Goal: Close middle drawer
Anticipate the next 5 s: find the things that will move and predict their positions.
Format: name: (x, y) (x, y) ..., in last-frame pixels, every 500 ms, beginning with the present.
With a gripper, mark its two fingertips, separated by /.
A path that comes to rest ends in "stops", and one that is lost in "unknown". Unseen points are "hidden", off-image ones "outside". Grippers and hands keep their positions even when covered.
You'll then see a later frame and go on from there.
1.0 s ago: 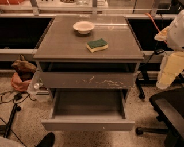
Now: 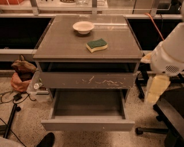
grey middle drawer: (89, 109) (89, 109) (89, 109) (89, 109) (89, 109) (89, 109) (89, 109) (89, 109) (89, 108) (89, 107) (89, 103)
robot gripper: (141, 60)/(148, 106) (133, 77)/(140, 117) (131, 81)/(138, 121) (120, 95)/(127, 134) (109, 110)/(116, 146) (108, 112)/(114, 146) (103, 118)/(107, 146) (100, 122)/(105, 146) (100, 123)/(104, 146) (99, 123)/(103, 146) (98, 120)/(101, 145)

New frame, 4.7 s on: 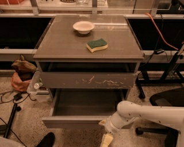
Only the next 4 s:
grey middle drawer: (89, 107) (89, 102) (89, 99) (89, 97) (89, 94) (89, 91) stops
robot gripper: (99, 123)/(102, 146) (98, 118)/(100, 144) (98, 114)/(99, 139) (98, 111)/(99, 134) (99, 106)/(99, 129) (100, 101)/(99, 125) (107, 101)/(104, 126) (120, 100)/(114, 127) (138, 96)/(129, 125)

